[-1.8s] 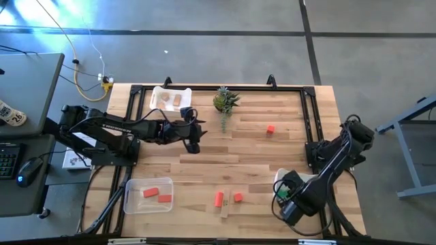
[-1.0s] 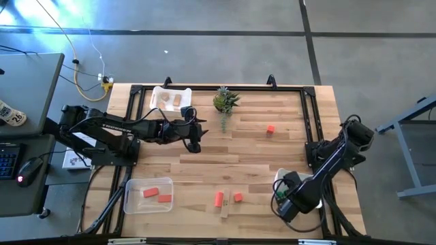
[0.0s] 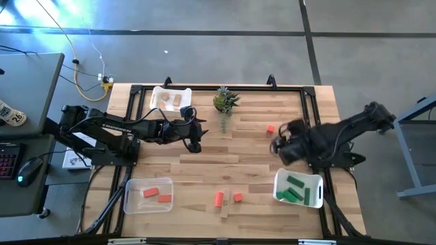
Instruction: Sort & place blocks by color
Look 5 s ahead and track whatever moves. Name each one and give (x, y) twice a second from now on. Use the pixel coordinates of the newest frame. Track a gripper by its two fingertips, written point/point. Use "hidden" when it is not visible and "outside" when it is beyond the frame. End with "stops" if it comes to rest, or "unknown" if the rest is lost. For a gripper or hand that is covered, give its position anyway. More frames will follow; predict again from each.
red cube: (270, 129) (270, 129) (270, 129) (270, 129) (270, 129) (270, 130) (269, 131) hidden (223, 137) stops
robot's left gripper: (206, 122)/(208, 129) (206, 121)/(208, 129) (206, 122)/(208, 129) (206, 122)/(208, 130) (206, 122)/(208, 129) (206, 122)/(208, 129) (206, 123)/(208, 131) (209, 127)/(210, 135) (214, 126)/(214, 135) (217, 125)/(217, 134) (218, 130)/(218, 139)
robot's right gripper: (281, 142)/(291, 140) (276, 121)/(287, 119) (270, 119)/(280, 117) (268, 129)/(275, 123) (269, 132)/(274, 124) (269, 133)/(273, 126) (269, 136)/(271, 133) (248, 136)/(250, 134) (226, 137)/(228, 136) (220, 138)/(221, 137) (220, 136)/(221, 135)

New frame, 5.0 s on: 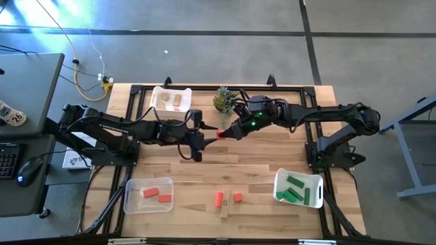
red cube: (221, 135) (221, 133) (220, 133) (220, 133) (217, 135) (209, 140) (202, 145) (183, 154) (163, 178) (156, 188) (154, 195)
robot's left gripper: (218, 130)/(218, 139) (219, 128)/(219, 139) (221, 129)/(221, 140) (221, 130)/(221, 136) (220, 131)/(220, 137) (219, 135)/(219, 141) (205, 141)/(205, 147) (184, 150)/(184, 156) (165, 177)/(165, 182) (153, 187)/(154, 193) (151, 187)/(153, 196)
robot's right gripper: (220, 136)/(221, 135) (219, 135)/(221, 134) (219, 134)/(221, 133) (219, 133)/(221, 132) (219, 132)/(221, 131) (217, 136)/(221, 134) (218, 144)/(222, 140) (220, 146)/(224, 141) (221, 147)/(225, 140) (223, 153)/(226, 144) (227, 162)/(229, 152)

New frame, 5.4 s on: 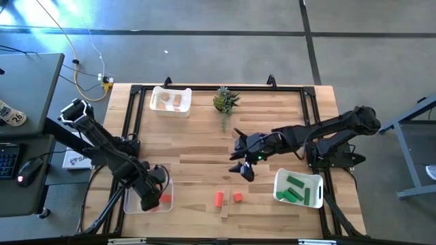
red cube: (238, 197) (238, 197) (238, 197) hidden hidden hidden hidden (217, 168) (213, 160) (208, 148) (204, 142)
robot's left gripper: (153, 186)/(155, 196) (171, 182)/(174, 191) (187, 168)/(190, 176) (191, 158)/(195, 166) (192, 157)/(196, 164) (193, 157)/(196, 165) (199, 156)/(202, 165) (202, 155)/(204, 165) (202, 148)/(204, 158) (202, 144)/(204, 154) (206, 134)/(208, 144)
robot's right gripper: (229, 171)/(230, 161) (238, 188)/(235, 176) (239, 194)/(236, 183) (242, 203)/(238, 192) (239, 202)/(237, 193) (240, 204)/(239, 199) (234, 194)/(235, 190) (221, 180)/(222, 175) (212, 162)/(213, 158) (207, 150)/(208, 147) (204, 142)/(205, 140)

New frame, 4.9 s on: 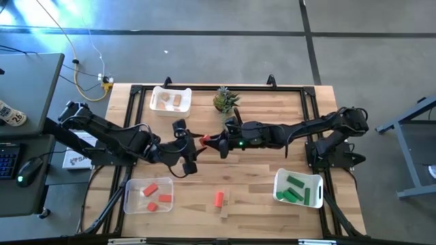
red cube: (204, 141) (202, 145) (199, 149) (185, 167) hidden hidden hidden hidden hidden hidden hidden
robot's left gripper: (204, 136)/(207, 146) (207, 132)/(209, 139) (206, 139)/(207, 145) (190, 164)/(190, 170) (162, 187)/(162, 193) (151, 195)/(152, 200) stops
robot's right gripper: (204, 143)/(206, 141) (204, 139)/(205, 137) (203, 143)/(207, 138) (205, 152)/(208, 145) (207, 160)/(210, 151) (217, 181)/(215, 168) (227, 198)/(220, 186) (230, 202)/(222, 191) (231, 201)/(223, 192) (229, 196)/(221, 187) (232, 199)/(223, 190)

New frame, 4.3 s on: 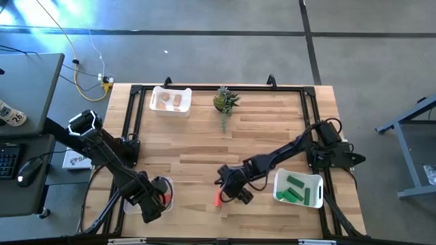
flat wooden plank: (225, 203) (225, 204) (225, 204) (225, 204) (225, 205) (225, 205) (226, 205) (226, 206) (226, 209) stops
robot's right gripper: (230, 198)/(222, 188) (231, 198)/(223, 189) (233, 199)/(225, 190) (234, 199)/(227, 190) (232, 199)/(224, 190) (231, 198)/(221, 191) (232, 198)/(223, 191) (233, 198)/(226, 194) (234, 200)/(229, 197) (235, 201)/(231, 199) (236, 203)/(232, 200)

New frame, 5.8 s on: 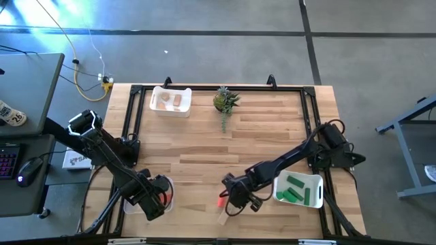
flat wooden plank: (226, 212) (222, 191) (218, 170) (213, 154) (207, 144) (207, 139) (206, 135) (205, 131) (205, 127) (204, 124) (204, 122)
robot's left gripper: (153, 193)/(156, 201) (156, 190)/(159, 198) (166, 185)/(171, 191) (178, 166)/(184, 171) (190, 148)/(195, 152) (192, 138)/(197, 142) (192, 129)/(196, 133) (191, 123)/(194, 126) (190, 120)/(193, 121) (191, 121)/(193, 122) (194, 120)/(194, 121)
robot's right gripper: (236, 203)/(233, 199) (226, 190)/(224, 186) (219, 168)/(218, 163) (221, 154)/(220, 149) (215, 148)/(215, 144) (215, 143)/(215, 138) (216, 139)/(217, 134) (216, 135)/(217, 131) (211, 130)/(212, 126) (208, 125)/(210, 121) (207, 125)/(209, 120)

